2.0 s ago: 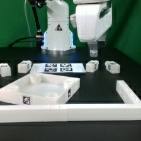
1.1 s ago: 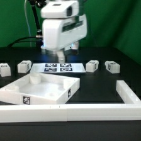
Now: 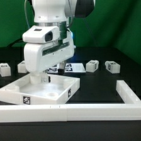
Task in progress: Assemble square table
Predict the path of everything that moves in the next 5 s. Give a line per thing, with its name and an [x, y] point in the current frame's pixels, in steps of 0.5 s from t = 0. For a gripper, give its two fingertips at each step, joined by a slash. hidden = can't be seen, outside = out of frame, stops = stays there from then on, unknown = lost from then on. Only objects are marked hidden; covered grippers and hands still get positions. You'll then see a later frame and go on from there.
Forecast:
white square tabletop: [41, 89] [38, 89] [35, 89] [43, 90] [62, 91] [82, 93] [92, 93] [93, 94] [94, 94] stops
gripper: [47, 82]/[59, 75] [50, 79]/[55, 77] [52, 78]/[53, 78] [56, 78]/[57, 77] [69, 78]/[69, 77] [82, 79]/[82, 79] [88, 81]/[88, 80] [90, 81]/[90, 81] [90, 82]/[89, 80] [91, 83]/[88, 79] [91, 84]/[88, 79]

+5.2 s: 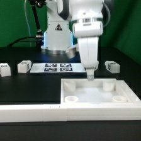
white table leg: [113, 67] [113, 67] [113, 67] [113, 67] [113, 67] [113, 67] [113, 67] [113, 67] [113, 67] [113, 67] [114, 63]
gripper: [91, 79]/[91, 74] [102, 64]/[110, 61] [111, 64]/[125, 61] [118, 64]/[135, 60] [115, 60]/[131, 57] [111, 59]/[127, 58] [109, 63]/[126, 61] [108, 66]/[124, 64] [109, 69]/[125, 67] [113, 68]/[120, 68] [114, 68]/[121, 67]

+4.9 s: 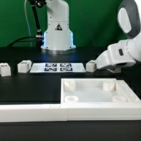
white table leg: [113, 67] [116, 47] [111, 46] [112, 40] [116, 45] [117, 55] [118, 66] [119, 75] [121, 81] [121, 84] [120, 84]
gripper: [113, 68]/[120, 68] [115, 48]/[124, 47] [112, 48]/[120, 47] [108, 39]/[118, 37] [113, 39]/[124, 37] [114, 40]/[126, 39] [104, 54]/[116, 54] [114, 61]/[126, 60] [116, 68]/[128, 67] [115, 71]/[127, 70] [109, 73]/[133, 70]

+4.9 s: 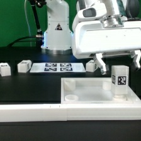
gripper: [111, 72]/[131, 70] [108, 73]/[134, 70] [112, 73]/[139, 68] [111, 77]/[137, 71] [110, 79]/[133, 73] [113, 77]/[126, 76] [116, 77]/[128, 78] [124, 79]/[130, 81] [115, 75]/[140, 77] [108, 78]/[137, 76] [109, 81]/[137, 78]

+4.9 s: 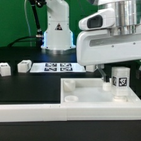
gripper: [109, 81]/[137, 78] [115, 81]/[128, 80] [116, 81]/[128, 82] [119, 81]/[125, 84] [112, 80]/[135, 82] [107, 81]/[136, 79] [110, 81]/[134, 79] [115, 80]/[128, 80] [116, 80]/[122, 82] [114, 79]/[127, 82] [107, 81]/[134, 80]

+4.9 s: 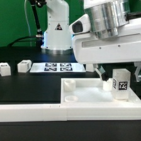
gripper: [108, 80]/[134, 80] [107, 81]/[136, 78] [114, 80]/[128, 79] [115, 79]/[126, 81] [117, 79]/[122, 82] [110, 79]/[134, 81] [110, 80]/[139, 78] [115, 79]/[133, 79] [116, 78]/[128, 80] [121, 79]/[126, 82] [119, 78]/[129, 83]

